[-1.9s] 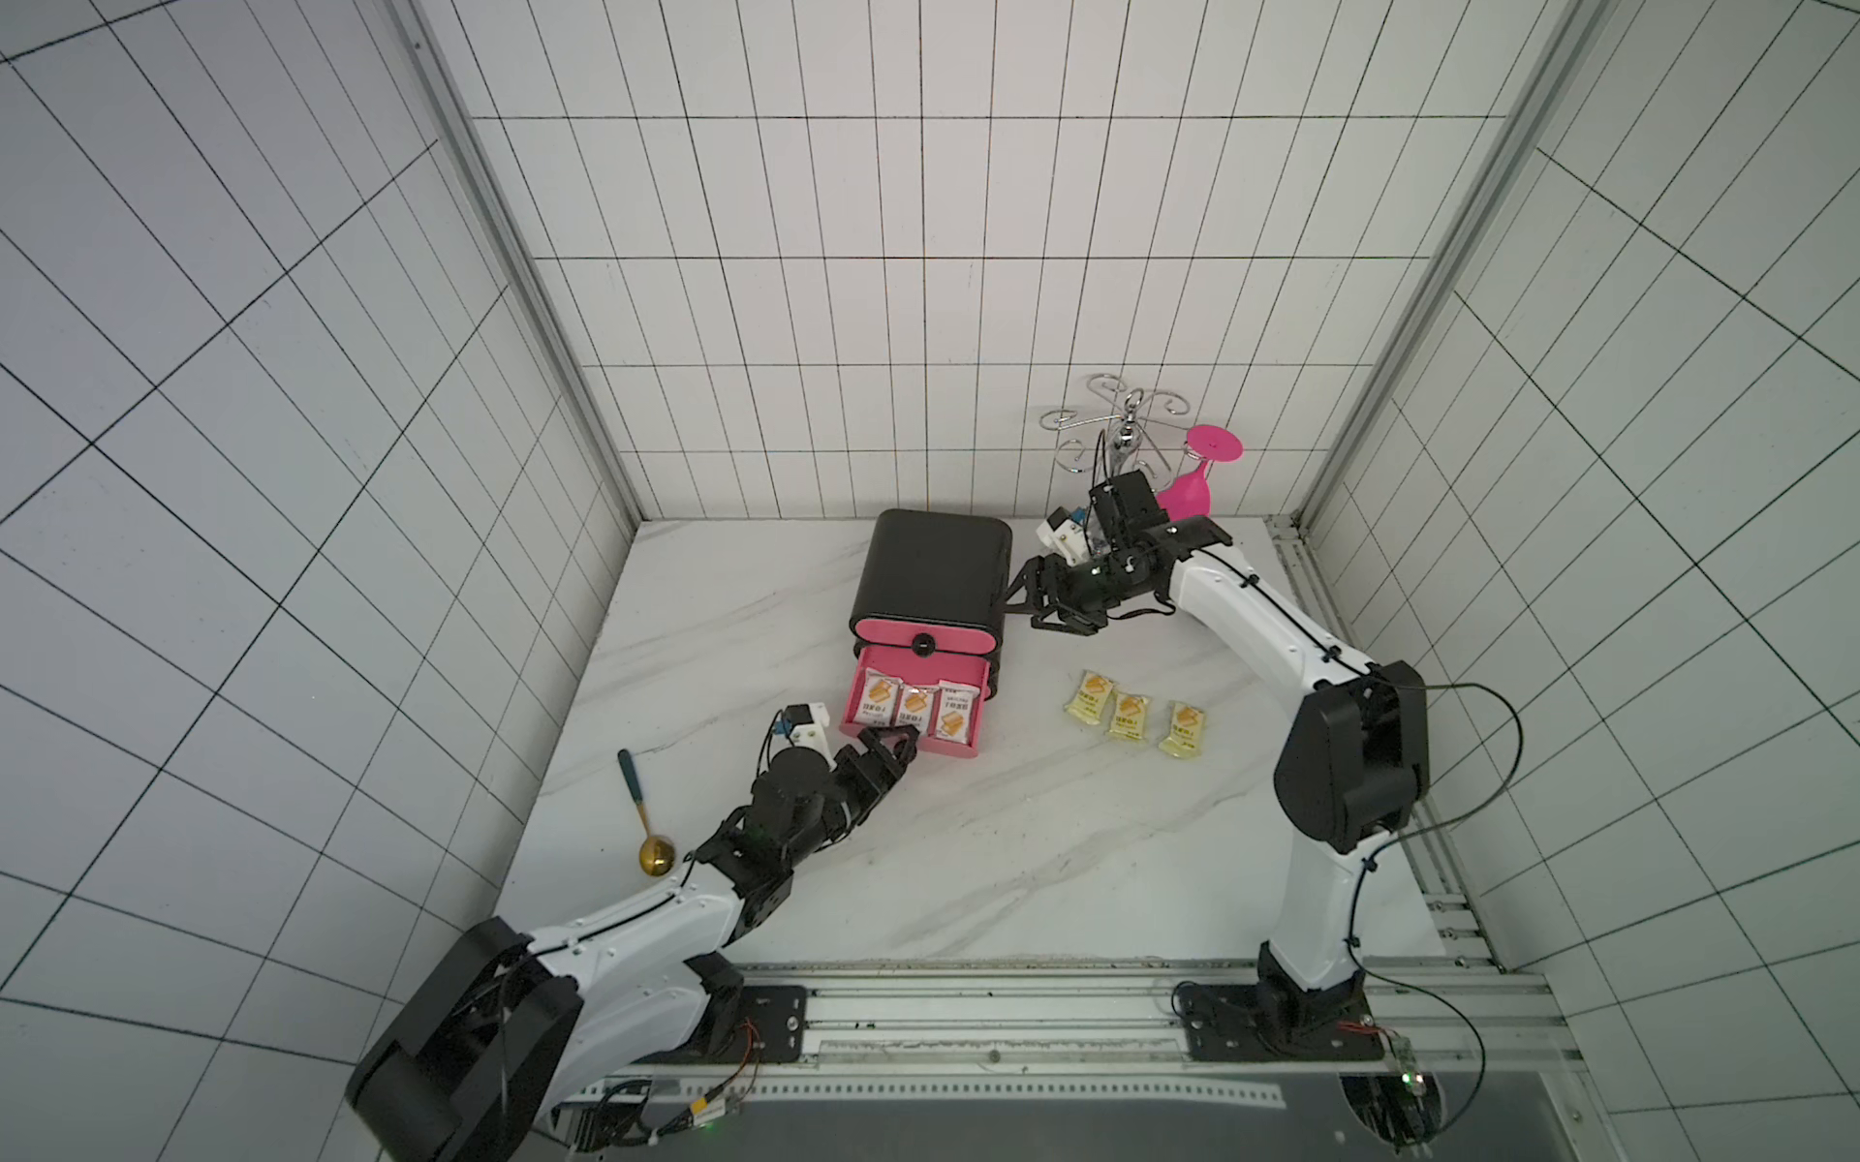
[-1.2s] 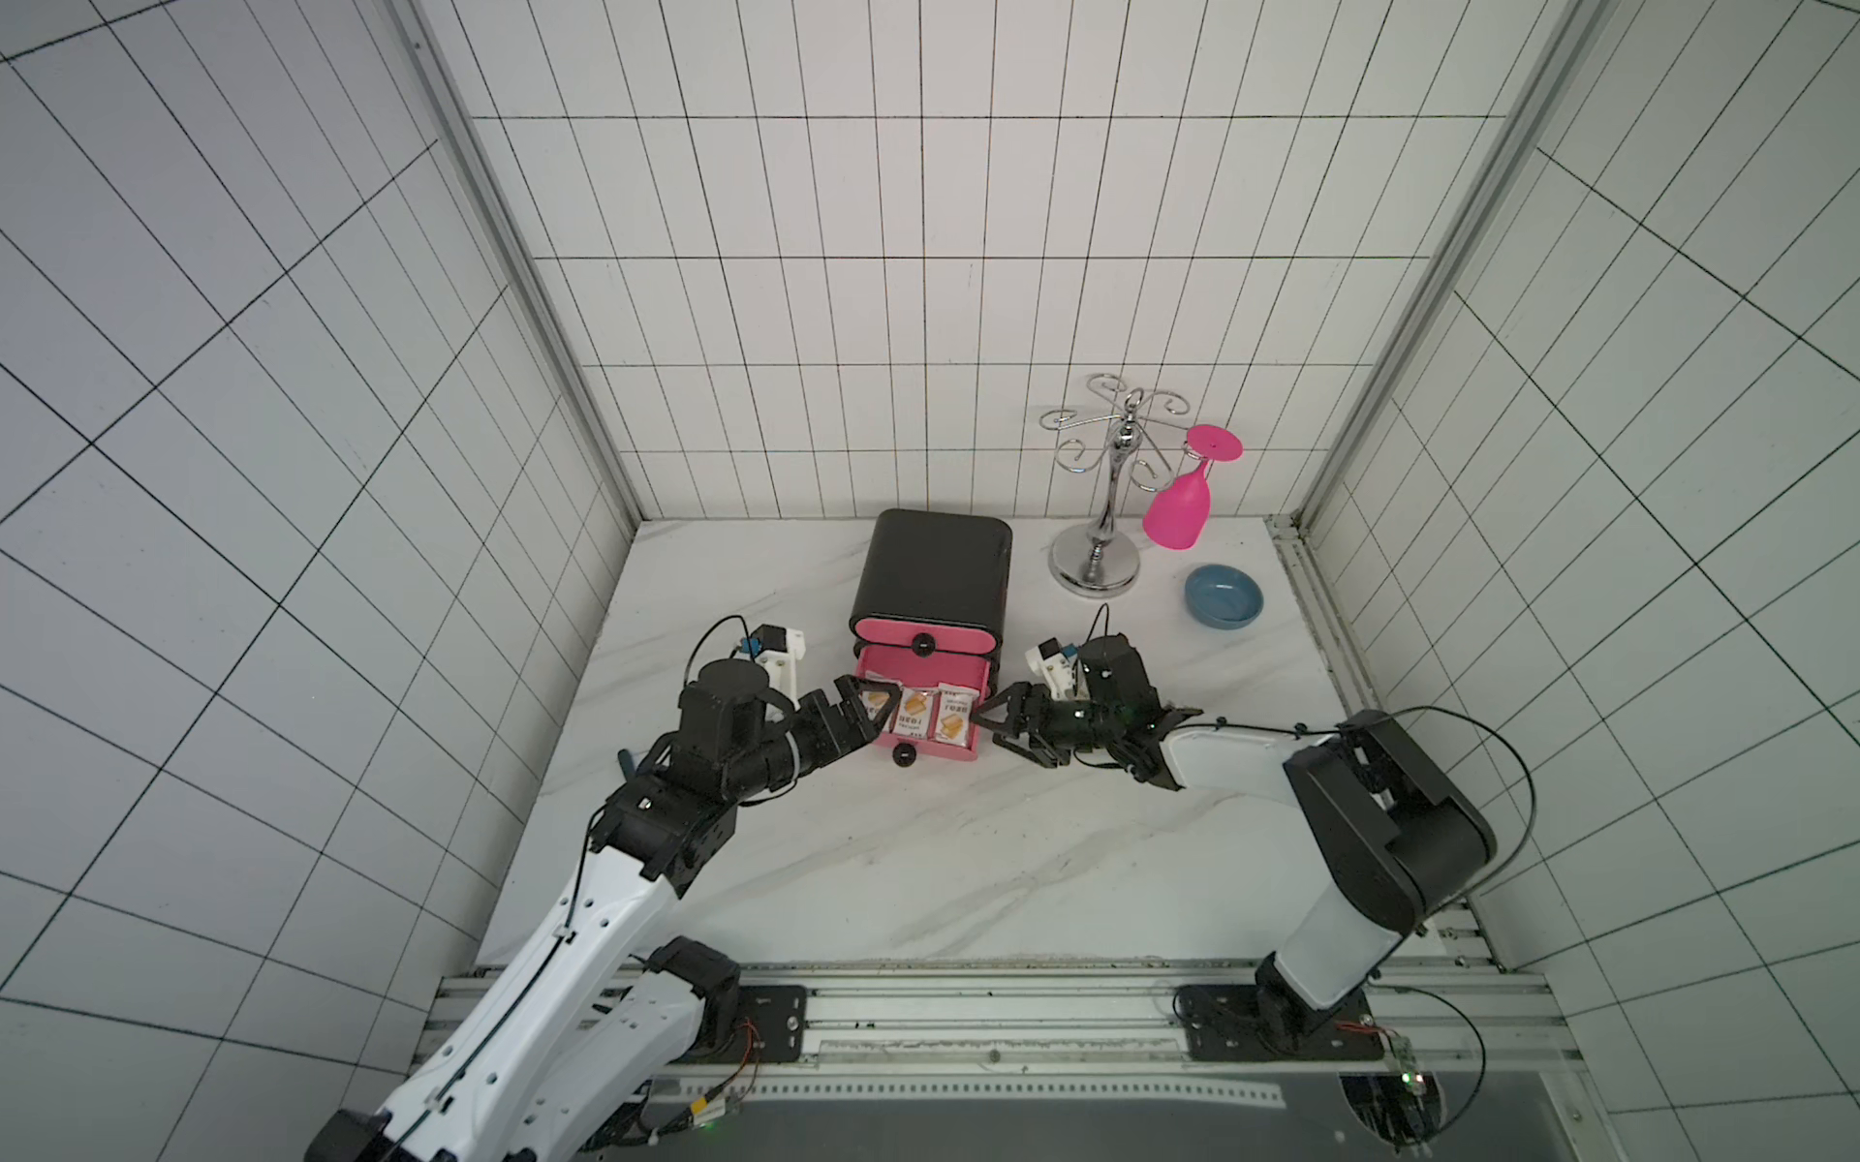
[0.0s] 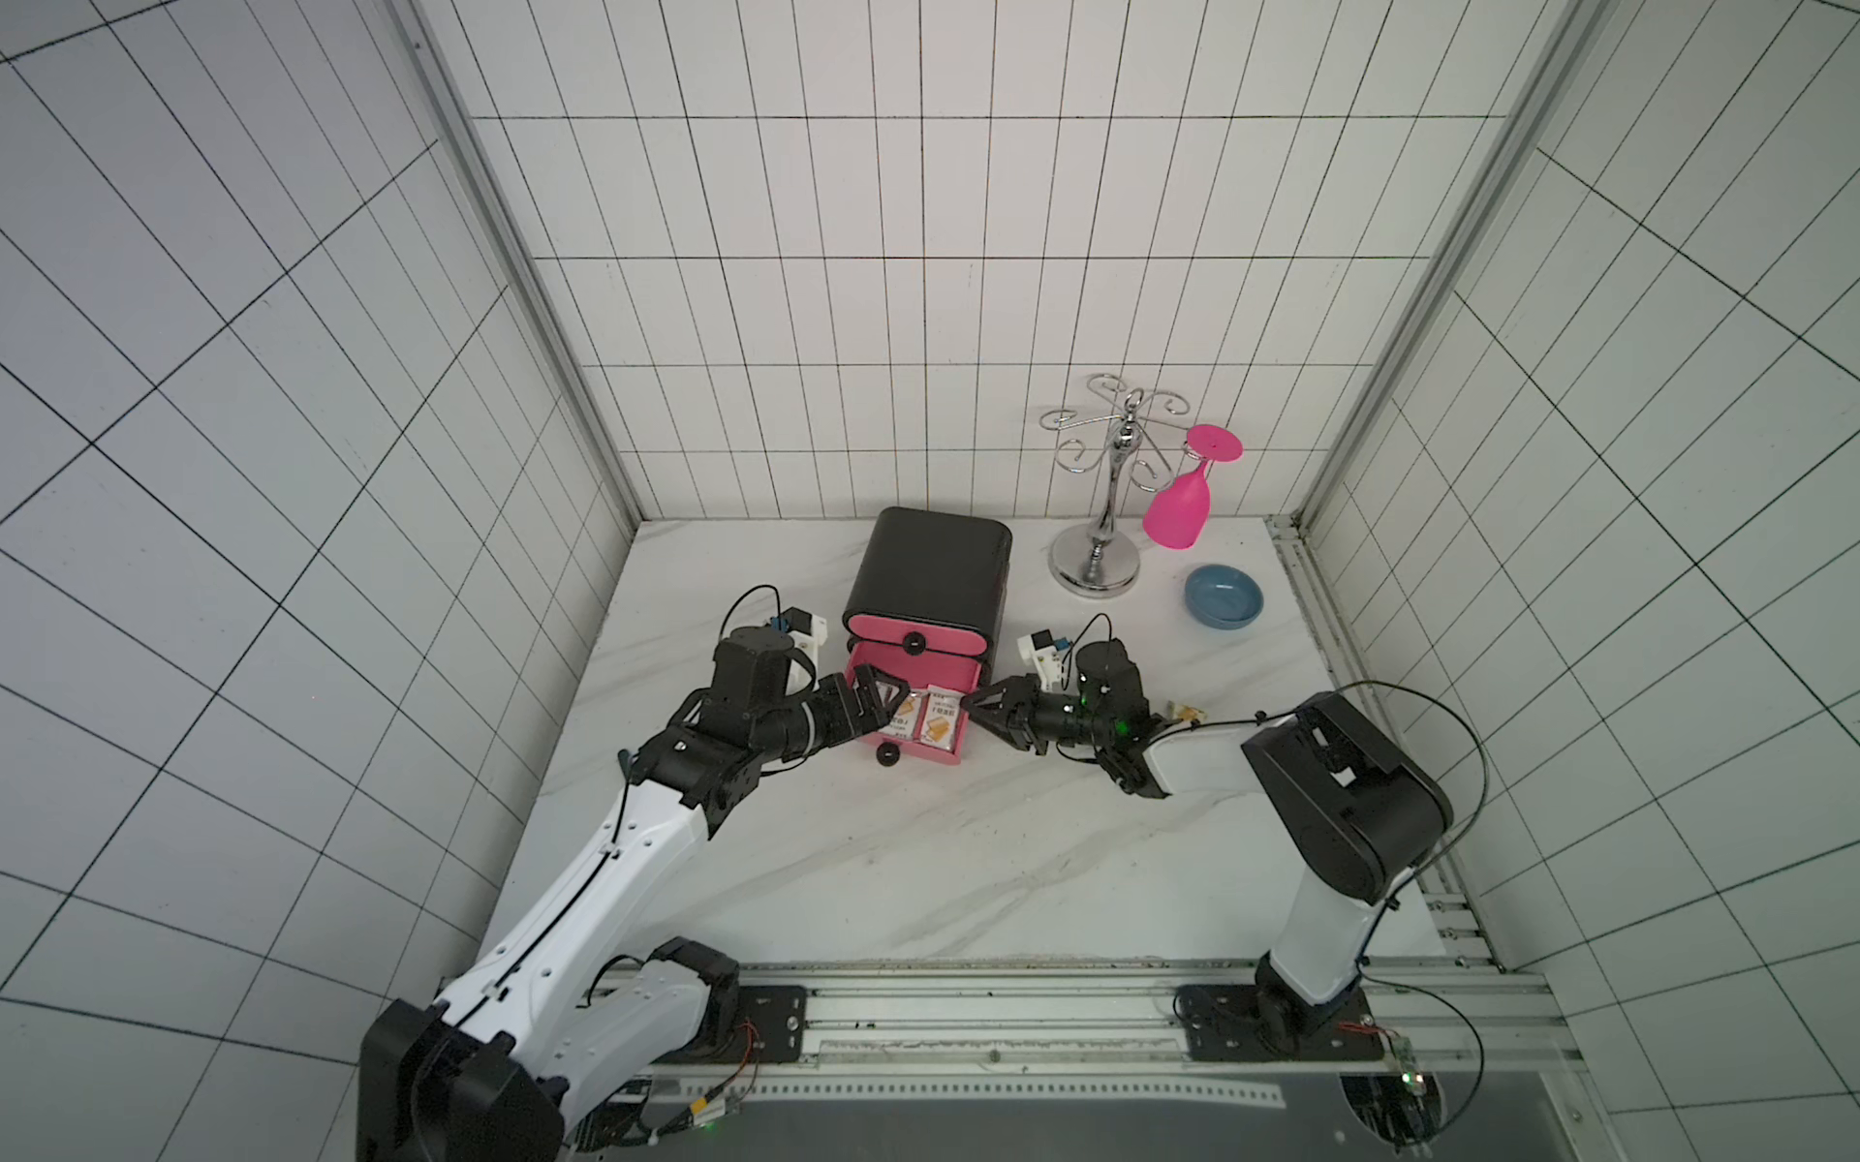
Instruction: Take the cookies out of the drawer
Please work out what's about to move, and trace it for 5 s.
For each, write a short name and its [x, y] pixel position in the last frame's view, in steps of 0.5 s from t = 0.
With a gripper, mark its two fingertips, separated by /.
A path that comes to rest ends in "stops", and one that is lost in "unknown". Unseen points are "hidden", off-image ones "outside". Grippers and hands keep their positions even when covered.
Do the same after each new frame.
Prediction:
robot's left gripper: [853, 710]/[907, 687] [849, 708]/[902, 684] [842, 704]/[894, 679] [841, 709]/[895, 688] [859, 715]/[921, 707] [859, 728]/[917, 734] [870, 718]/[922, 725] stops
robot's right gripper: [959, 702]/[967, 714] [955, 720]/[969, 741] [936, 734]/[946, 753] [938, 733]/[943, 741] stops

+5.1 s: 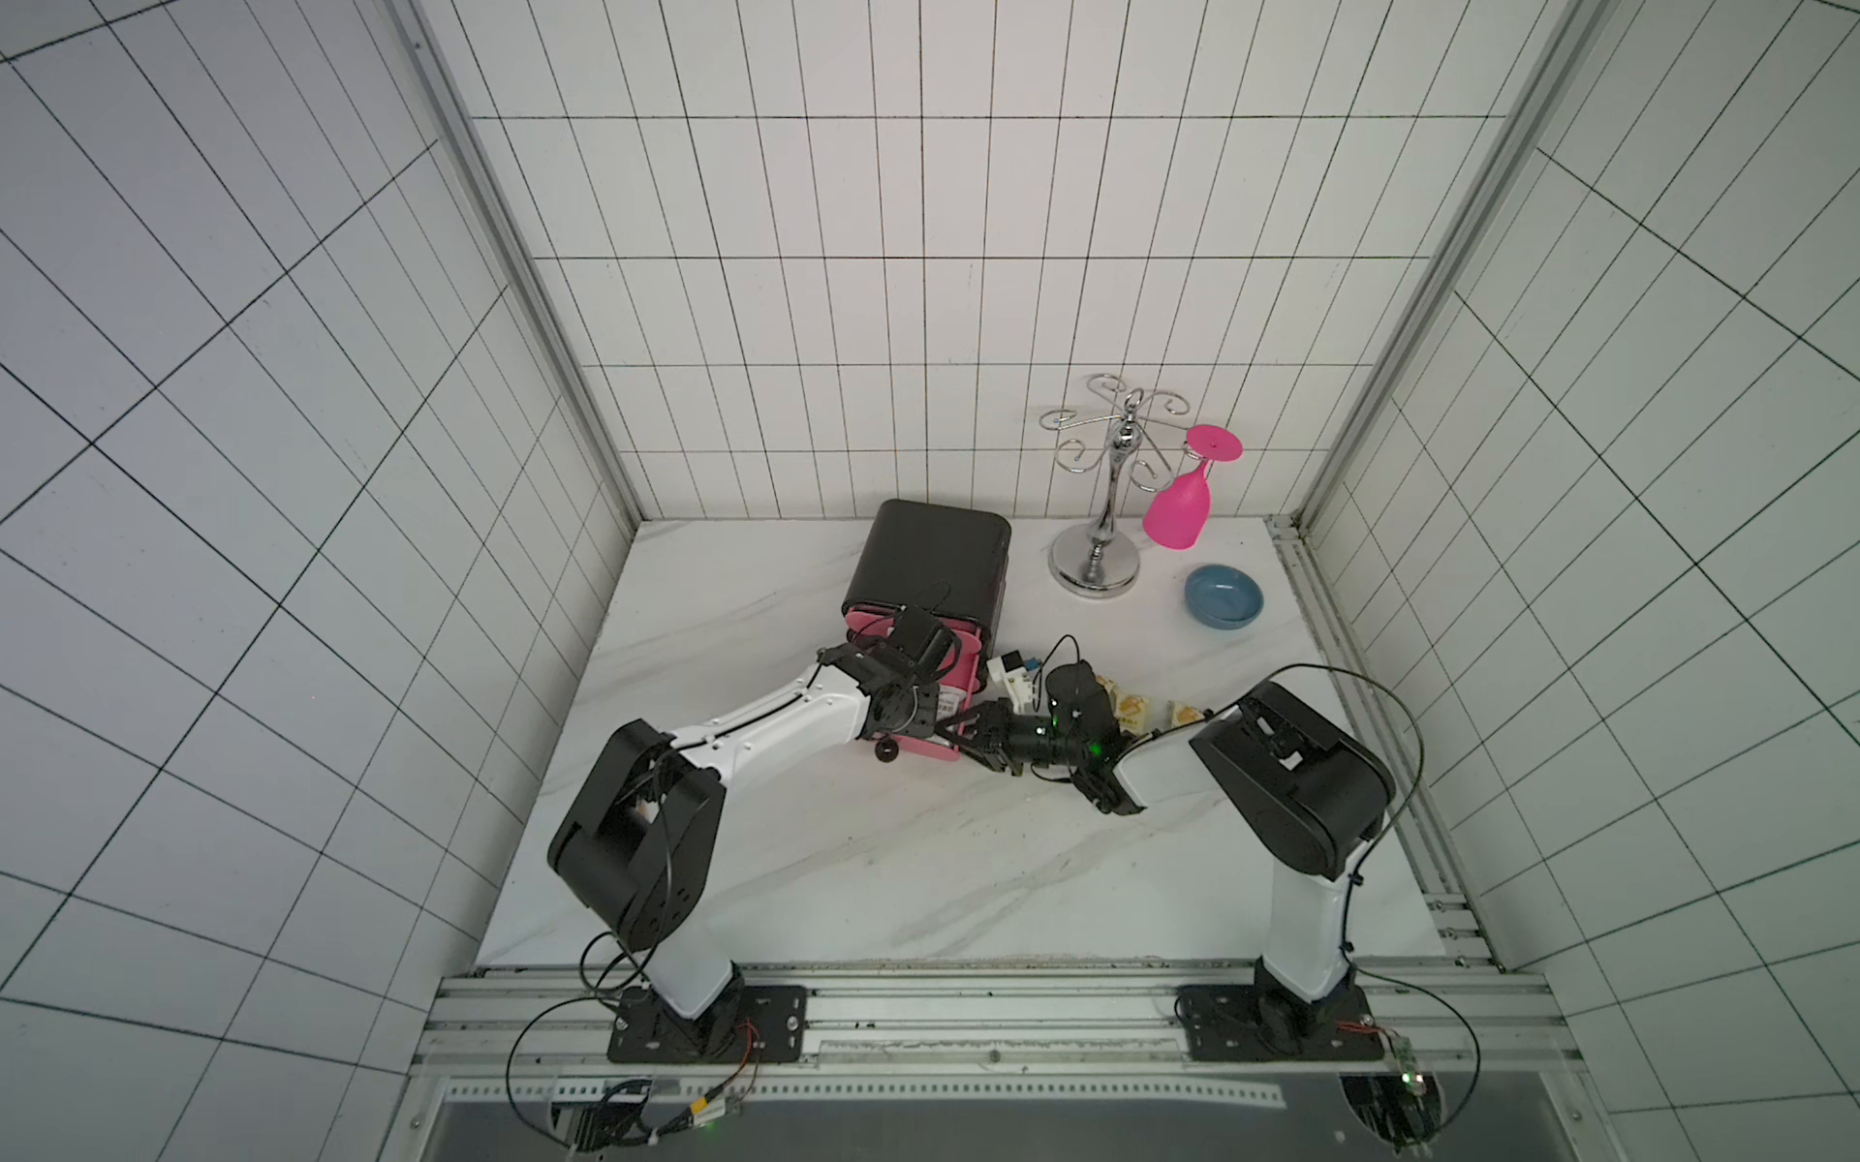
robot's left gripper: [886, 710]/[918, 715] [889, 709]/[917, 712] [884, 712]/[909, 716] [850, 704]/[878, 706] [745, 711]/[776, 705] [843, 700]/[891, 704] [849, 700]/[895, 707] [853, 706]/[899, 712] [862, 713]/[891, 718] [861, 697]/[887, 700] [792, 700]/[822, 698]

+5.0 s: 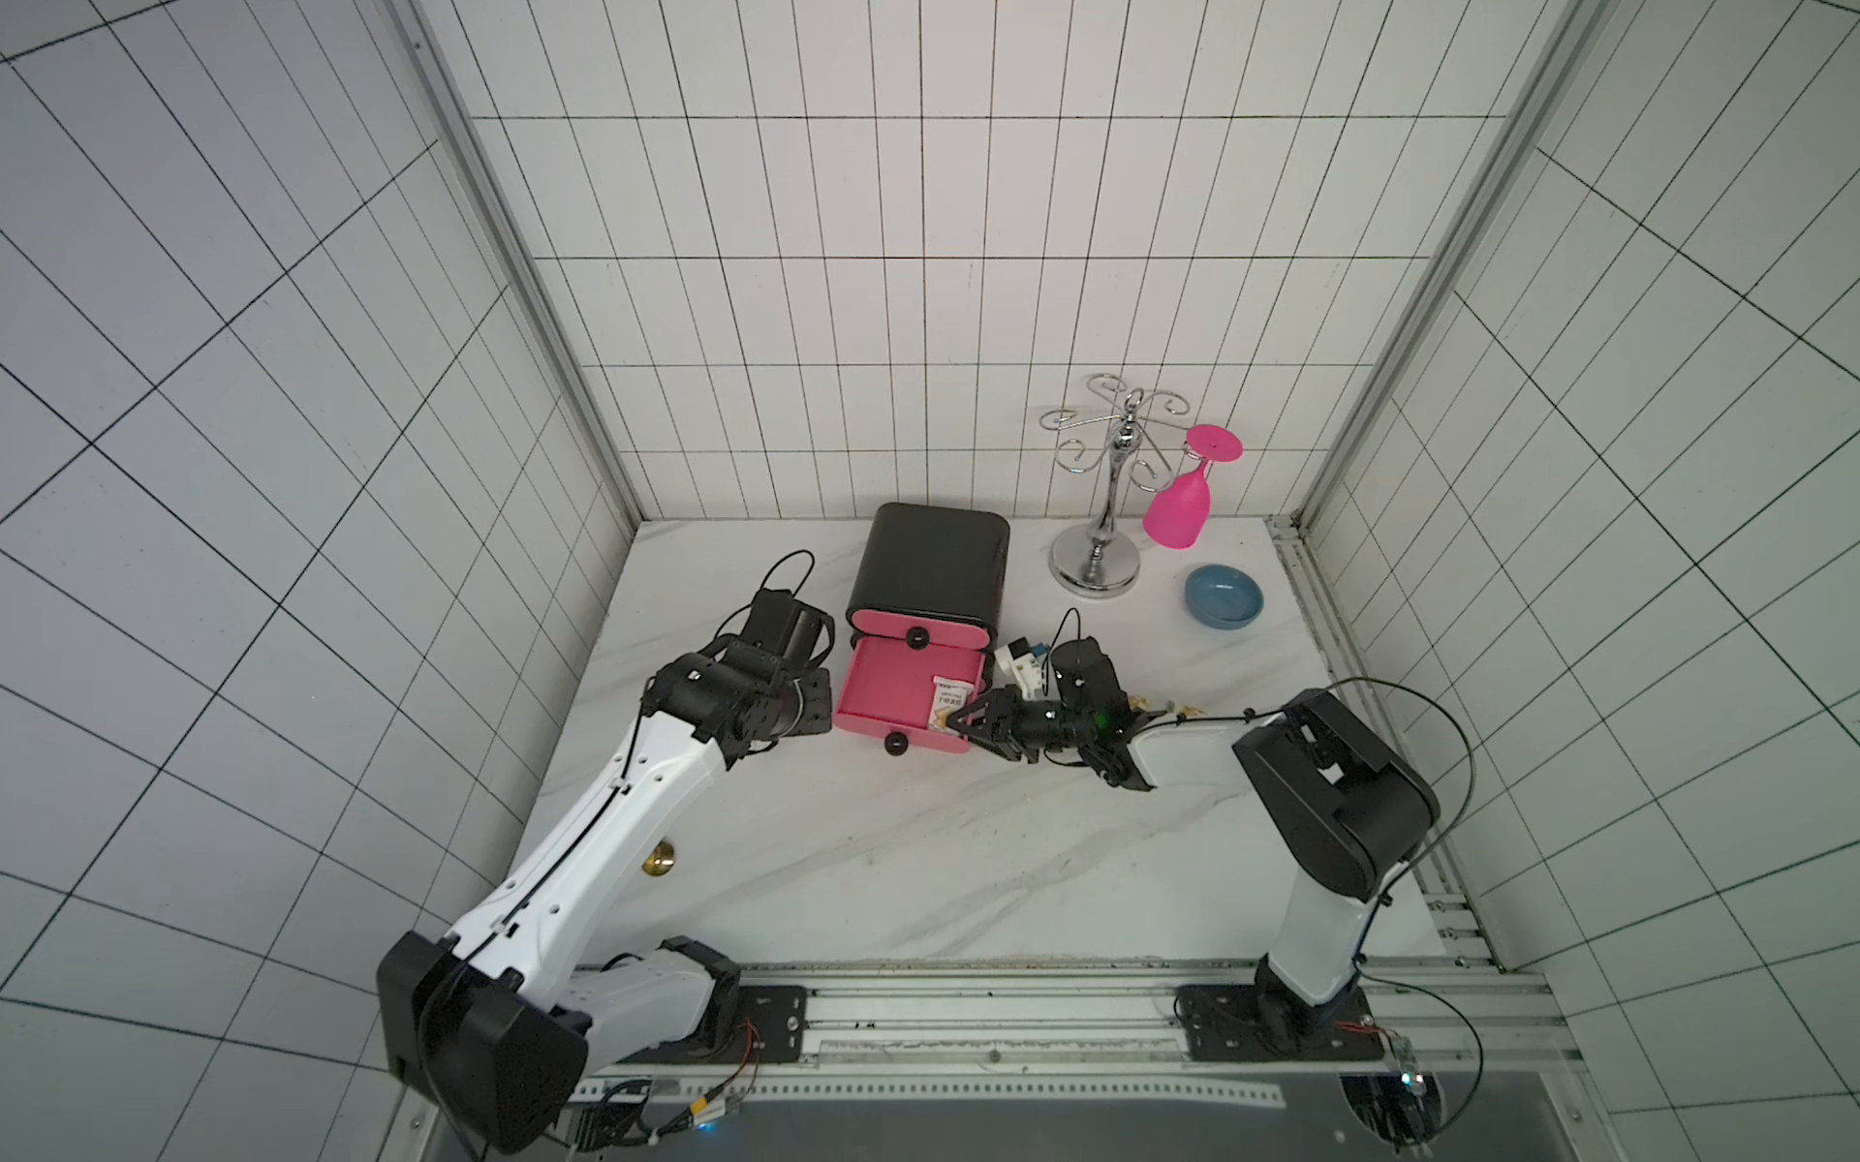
robot's left gripper: [786, 705]/[815, 703] [781, 761]/[810, 757] [773, 762]/[836, 749] [806, 732]/[865, 700] [835, 736]/[874, 692] [845, 719]/[876, 675] [851, 710]/[879, 667] [854, 706]/[881, 664] [858, 724]/[885, 683] stops
robot's right gripper: [947, 720]/[957, 730] [948, 720]/[958, 730] [948, 720]/[958, 729] [948, 720]/[958, 730] [949, 717]/[960, 728] [948, 713]/[959, 723] [943, 711]/[962, 729] [986, 718]/[1015, 736] [954, 694]/[993, 708] [936, 709]/[979, 718] [928, 713]/[970, 720]

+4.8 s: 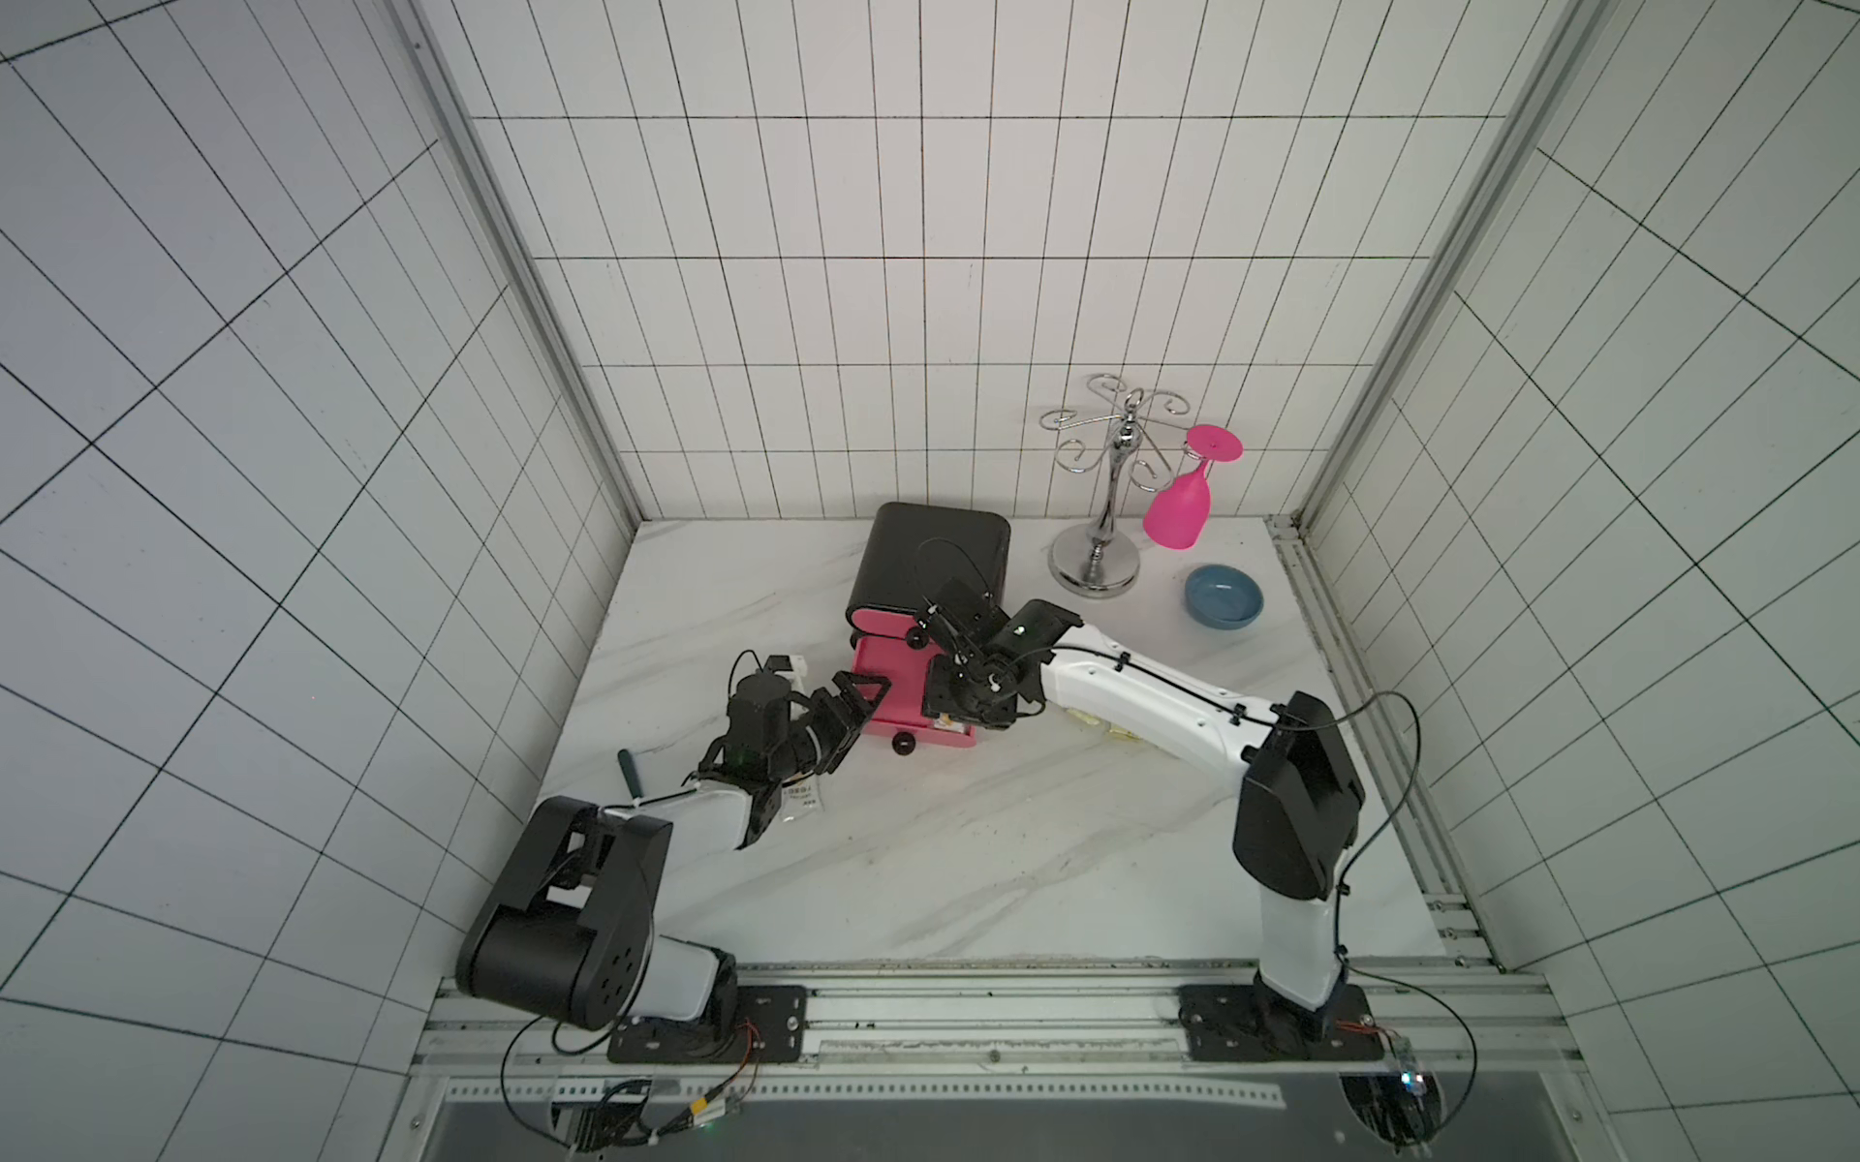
robot's left gripper: [861, 723]/[887, 682] [862, 723]/[888, 681] [864, 720]/[889, 678] [865, 717]/[889, 675] [862, 722]/[888, 680] [864, 715]/[888, 672] [861, 725]/[888, 683] [868, 763]/[898, 720] [878, 749]/[903, 702] [889, 718]/[900, 692] [890, 715]/[901, 690]

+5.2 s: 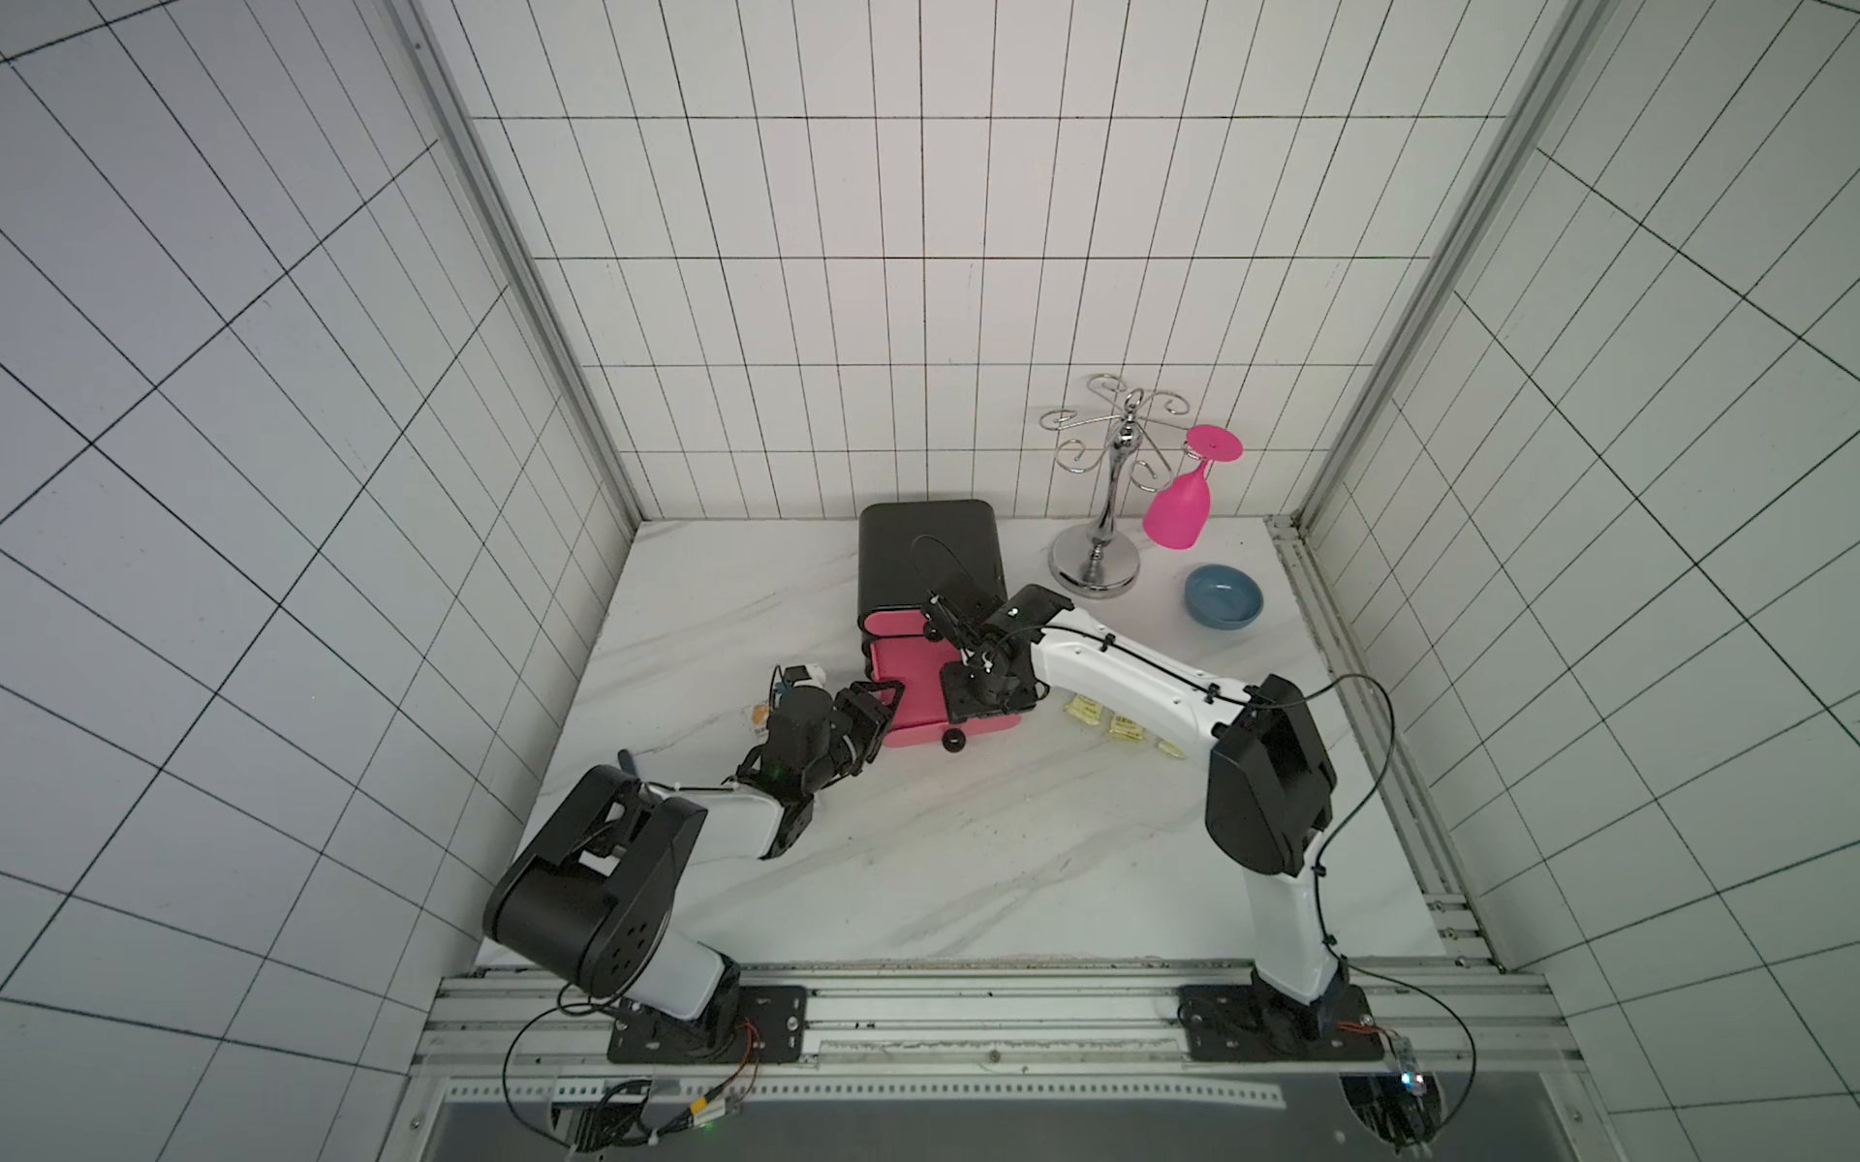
pink drawer with black knob: [945, 686] [950, 688] [950, 687] [950, 685] [950, 683] [950, 682] [950, 680] [946, 668] [940, 635] [935, 606] [933, 601]
robot's left gripper: [891, 710]/[902, 685] [895, 711]/[906, 685] [896, 707]/[906, 681] [893, 702]/[903, 676] [895, 698]/[904, 673] [894, 697]/[903, 671] [894, 693]/[902, 667] [885, 694]/[896, 654] [856, 687]/[872, 642] [830, 731]/[854, 688] [833, 750]/[860, 706]
robot's right gripper: [957, 709]/[1000, 702] [968, 715]/[997, 707] [981, 682]/[999, 678] [1063, 667]/[1081, 666] [1105, 758]/[1125, 756] [1053, 751]/[1072, 755] [990, 745]/[992, 745] [975, 712]/[976, 713] [969, 672]/[970, 673] [955, 644]/[959, 651] [963, 660]/[970, 682]

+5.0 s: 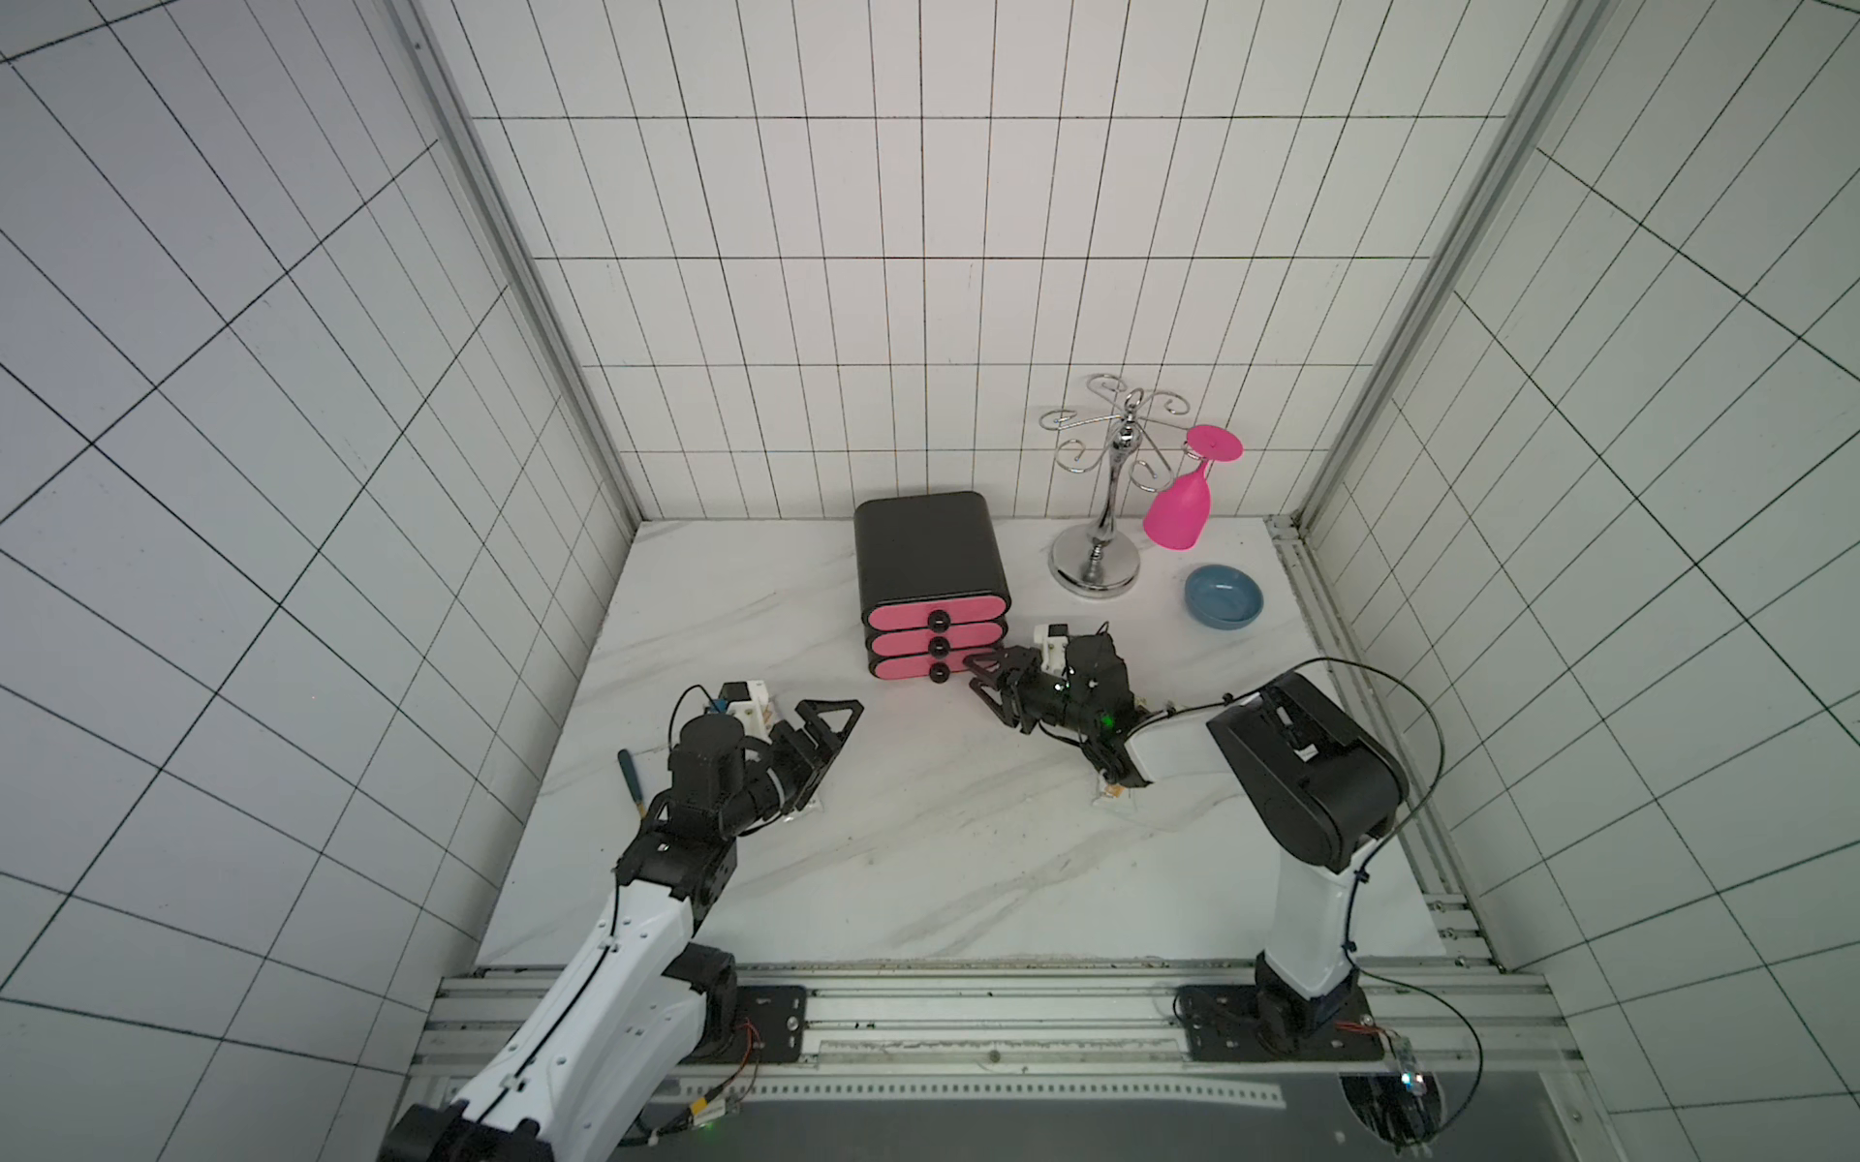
robot's left gripper: [833, 750]/[860, 706] [837, 753]/[859, 711] [834, 767]/[855, 724] [832, 777]/[853, 732] [832, 788]/[853, 742] [863, 764]/[877, 716] [895, 708]/[895, 665] [904, 680]/[901, 641] [904, 687]/[902, 647] [903, 690]/[903, 652] [910, 700]/[914, 667]
robot's right gripper: [963, 660]/[970, 681] [947, 673]/[954, 700] [937, 657]/[942, 681] [933, 657]/[935, 672] [928, 665]/[930, 676] [961, 702]/[969, 724] [1007, 566]/[1043, 589] [975, 568]/[1012, 586] [957, 564]/[990, 583] stops

